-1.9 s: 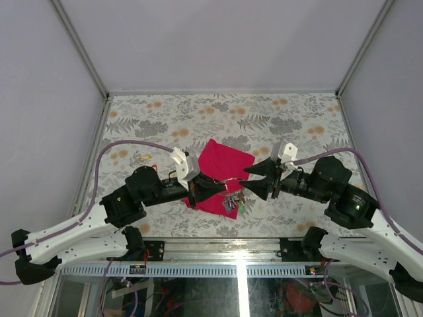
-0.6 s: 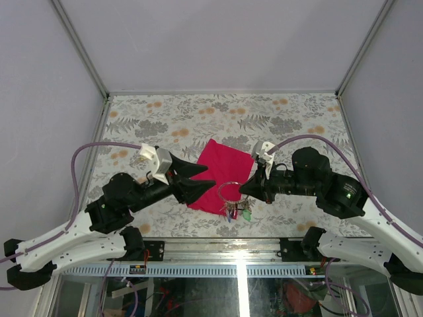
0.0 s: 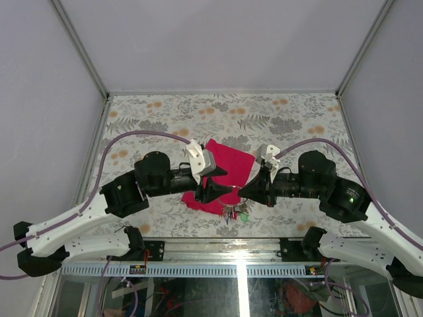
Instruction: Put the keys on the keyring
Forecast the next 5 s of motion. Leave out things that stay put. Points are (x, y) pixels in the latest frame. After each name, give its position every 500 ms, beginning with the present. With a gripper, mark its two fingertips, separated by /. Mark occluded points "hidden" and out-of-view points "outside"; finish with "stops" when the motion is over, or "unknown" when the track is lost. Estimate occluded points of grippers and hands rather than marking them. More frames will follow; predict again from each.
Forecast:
large metal keyring with keys: (233, 202) (233, 202) (228, 200) (224, 202) (223, 204) stops
robot's left gripper: (229, 175)/(233, 189) (233, 187)/(233, 188) (221, 186)/(221, 187) (219, 190)/(219, 192) (219, 194)/(219, 195) stops
robot's right gripper: (238, 192)/(238, 192) (238, 192)/(238, 192) (241, 194)/(242, 186) (238, 206)/(239, 193) (231, 208)/(231, 201) (235, 205)/(235, 202) (237, 204)/(237, 200) (232, 205)/(232, 198) (234, 205)/(235, 199) (234, 204)/(234, 200) (232, 203)/(232, 203)

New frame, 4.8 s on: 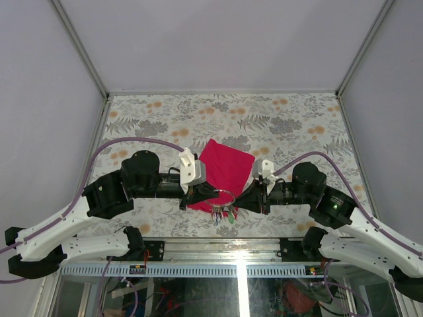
large metal keyring with keys: (223, 205) (223, 205) (223, 205) (222, 206) (221, 210) (221, 212) (222, 205) (224, 199) stops
robot's left gripper: (220, 194)/(220, 195) (220, 194)/(220, 195) (220, 193)/(220, 195) (220, 193)/(220, 195) (222, 201)/(222, 202) (221, 202)/(221, 203) (222, 191)/(222, 192) (222, 187)/(222, 188) stops
robot's right gripper: (232, 204)/(232, 202) (235, 203)/(235, 203) (238, 200)/(238, 200) (242, 197)/(242, 197) (242, 202)/(242, 202) (243, 202)/(246, 198) (237, 199)/(242, 187) (233, 196)/(236, 189) (231, 196)/(232, 193) (231, 194)/(232, 192) (231, 193)/(232, 189)

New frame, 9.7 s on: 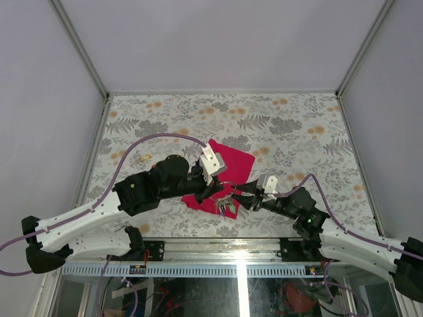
large metal keyring with keys: (225, 197) (228, 196) (232, 194) (237, 196) (244, 201) (250, 207) (236, 208) (239, 207) (245, 202) (241, 204) (240, 205)
robot's left gripper: (224, 186)/(224, 187) (224, 185)/(225, 186) (223, 180)/(225, 183) (216, 178)/(222, 188) (214, 177)/(226, 192) (224, 177)/(234, 195) (229, 180)/(238, 200) (233, 182)/(242, 202) (234, 178)/(243, 193) (239, 182)/(245, 193) (245, 192)/(246, 193)
robot's right gripper: (228, 193)/(231, 186) (230, 189)/(230, 188) (236, 188)/(236, 188) (247, 193)/(247, 193) (251, 199)/(251, 199) (246, 204)/(246, 204) (247, 201)/(247, 201) (247, 201)/(247, 201) (246, 202)/(246, 202) stops

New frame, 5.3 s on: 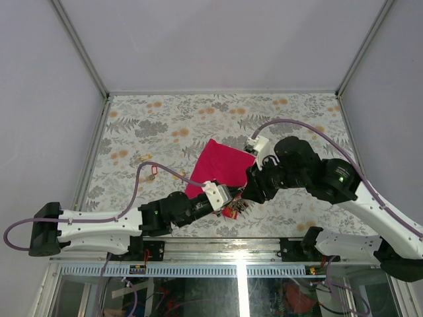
large metal keyring with keys: (237, 201) (239, 195) (237, 189) (234, 184) (234, 184) (233, 184) (233, 187) (232, 193) stops
robot's left gripper: (242, 187)/(243, 189) (239, 181)/(241, 183) (233, 173)/(234, 174) (232, 171)/(233, 172) (231, 171)/(232, 172) (229, 169)/(232, 172) (220, 163)/(232, 176) (228, 168)/(237, 182) (236, 175)/(239, 181) (238, 179)/(240, 181) (238, 179)/(239, 181)
robot's right gripper: (242, 195)/(247, 189) (242, 185)/(248, 176) (241, 181)/(246, 168) (234, 178)/(237, 171) (233, 176)/(234, 174) (235, 170)/(235, 170) (241, 169)/(241, 169) (241, 179)/(241, 179) (239, 180)/(239, 180) (239, 180)/(239, 180) (246, 175)/(252, 170)

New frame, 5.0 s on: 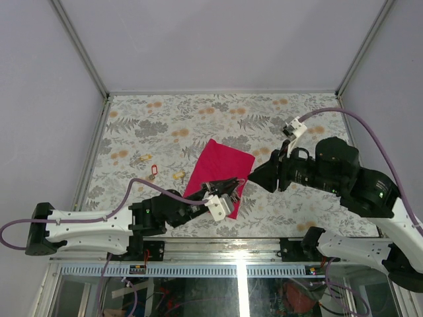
robot's left gripper: (238, 179)/(239, 181) (238, 177)/(239, 180) (238, 177)/(239, 179) (235, 176)/(237, 179) (235, 175)/(237, 180) (237, 180)/(238, 182) (235, 179)/(236, 181) (230, 179)/(230, 181) stops
robot's right gripper: (247, 175)/(253, 170) (244, 180)/(250, 174) (240, 176)/(243, 174) (239, 176)/(239, 176) (238, 177)/(238, 177) (238, 177)/(238, 177) (248, 174)/(254, 169) (242, 178)/(249, 172) (231, 180)/(235, 176) (231, 179)/(232, 178) (229, 177)/(231, 175)

